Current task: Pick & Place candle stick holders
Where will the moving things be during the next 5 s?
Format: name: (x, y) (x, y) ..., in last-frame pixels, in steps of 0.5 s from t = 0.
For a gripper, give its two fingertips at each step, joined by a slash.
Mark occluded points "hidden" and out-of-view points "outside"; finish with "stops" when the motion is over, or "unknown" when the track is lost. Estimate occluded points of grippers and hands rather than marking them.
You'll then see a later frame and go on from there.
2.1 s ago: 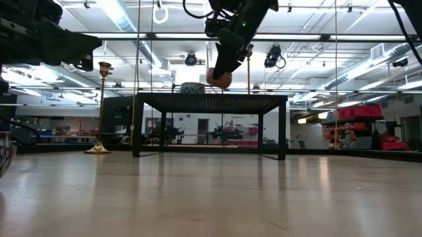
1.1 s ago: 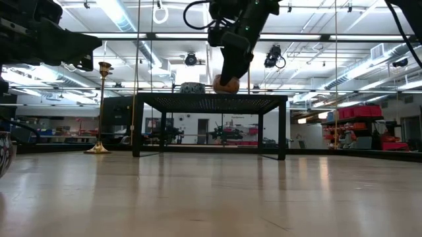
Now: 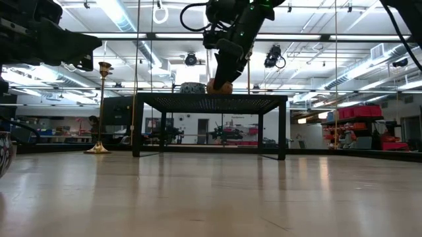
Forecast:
robot's right gripper: (215, 89)/(219, 91) (215, 89)/(220, 92) (215, 60)/(220, 66) (204, 43)/(209, 49) (195, 27)/(199, 35) (210, 29)/(211, 35) (262, 28)/(260, 32) (287, 35)/(287, 36) (312, 77)/(312, 77) (323, 80)/(323, 80) (331, 67)/(331, 67)

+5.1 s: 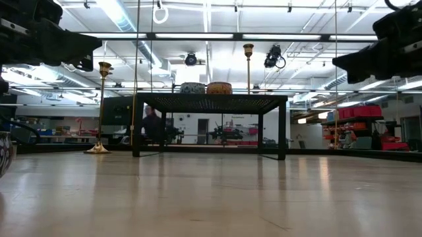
robot's left gripper: (100, 44)/(98, 43) (100, 44)/(98, 43) (100, 44)/(98, 43) (100, 44)/(98, 43) (100, 38)/(98, 37) outside outside outside (131, 32)/(131, 30) (118, 61)/(122, 55) (109, 67)/(117, 63)

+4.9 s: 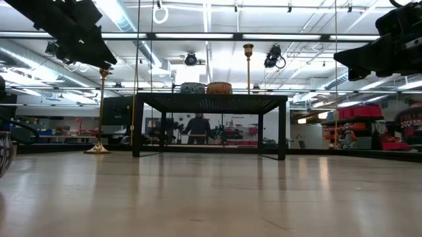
robot's left gripper: (110, 67)/(117, 63) (114, 66)/(119, 59) (114, 63)/(115, 53) (99, 61)/(96, 48) (81, 51)/(81, 44) (81, 54)/(87, 53) (81, 67)/(92, 67) (90, 75)/(103, 75) (86, 76)/(104, 76) (85, 79)/(107, 79) (93, 79)/(113, 80)

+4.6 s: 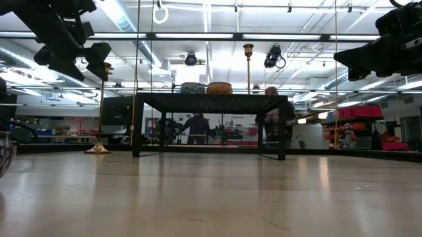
tall brass candlestick holder: (101, 109) (101, 109) (101, 109) (101, 109) (101, 109) (99, 109) (99, 107) (106, 91) (117, 70) (133, 53) (153, 41)
robot's left gripper: (87, 78)/(109, 79) (92, 79)/(113, 81) (95, 81)/(115, 82) (100, 81)/(115, 82) (103, 81)/(112, 82) (106, 81)/(109, 81) (107, 81)/(109, 81) (114, 66)/(116, 66) (118, 43)/(121, 43) (138, 27)/(140, 27) (160, 18)/(161, 17)

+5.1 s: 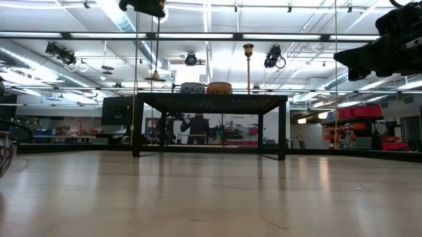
tall brass candlestick holder: (158, 39) (169, 40) (177, 44) (182, 49) (183, 46) (181, 43) (179, 46) (178, 56) (178, 62) (177, 68) (176, 69)
robot's left gripper: (164, 16)/(165, 15) (173, 18)/(175, 17) (180, 20)/(181, 20) (187, 28)/(188, 27) (185, 22)/(186, 20) (183, 19)/(184, 18) (182, 20)/(184, 19) (183, 32)/(184, 31) (183, 42)/(185, 41) (182, 45)/(183, 44) (181, 46)/(182, 45)

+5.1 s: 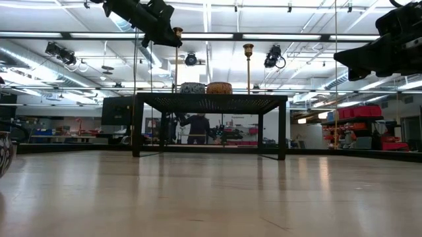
tall brass candlestick holder: (176, 69) (176, 69) (175, 69) (175, 69) (177, 66) (183, 57) (195, 44) (213, 46) (219, 54) (222, 62) (222, 61)
robot's left gripper: (181, 45)/(182, 44) (180, 45)/(182, 44) (180, 46)/(181, 44) (180, 46)/(181, 44) (180, 46)/(181, 44) (187, 33)/(188, 31) (195, 20)/(197, 18) (215, 19)/(216, 17) (224, 35)/(225, 34) stops

